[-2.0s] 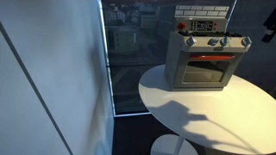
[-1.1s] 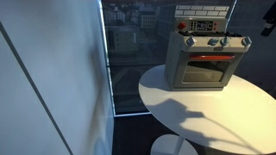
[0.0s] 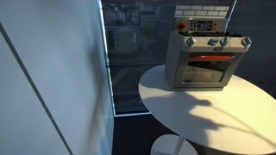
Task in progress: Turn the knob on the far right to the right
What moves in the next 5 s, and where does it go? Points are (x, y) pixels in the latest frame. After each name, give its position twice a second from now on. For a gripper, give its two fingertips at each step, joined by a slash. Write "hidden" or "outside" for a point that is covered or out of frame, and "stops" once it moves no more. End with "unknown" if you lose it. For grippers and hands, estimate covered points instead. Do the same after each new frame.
gripper: outside outside outside outside/(274, 26) outside/(273, 32) outside/(269, 30) outside/(261, 29) (271, 33)/(257, 33) (270, 34)/(256, 34) (265, 39)/(251, 39) (260, 40)/(247, 40)

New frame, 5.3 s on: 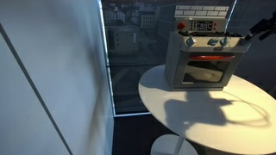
gripper: (259, 40)/(246, 40) (257, 40)/(244, 40) (253, 42)/(241, 42) (251, 42)/(240, 42) (250, 42)/(239, 42) (249, 42)/(238, 42) (249, 42)/(238, 42) (248, 42)/(240, 42) (246, 41)/(242, 41) (247, 41)/(245, 41) (247, 41)/(245, 41)

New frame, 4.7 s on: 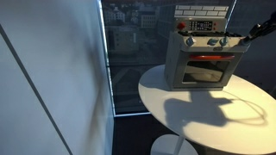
gripper: (247, 41)/(245, 41) (247, 41)/(245, 41) (248, 40)/(246, 40) (249, 39)/(248, 39) (253, 39)/(248, 38) (260, 38)/(247, 35) (261, 39)/(246, 35) (257, 41)/(246, 38) (252, 41)/(248, 40) (254, 42)/(247, 40) (253, 43)/(247, 41)

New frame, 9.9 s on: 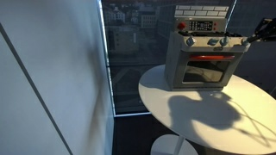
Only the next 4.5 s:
gripper: (248, 42)/(247, 40) (250, 41)/(247, 37) (260, 39)/(250, 28) (269, 42)/(257, 30) outside/(265, 31) outside/(274, 33) outside outside outside outside

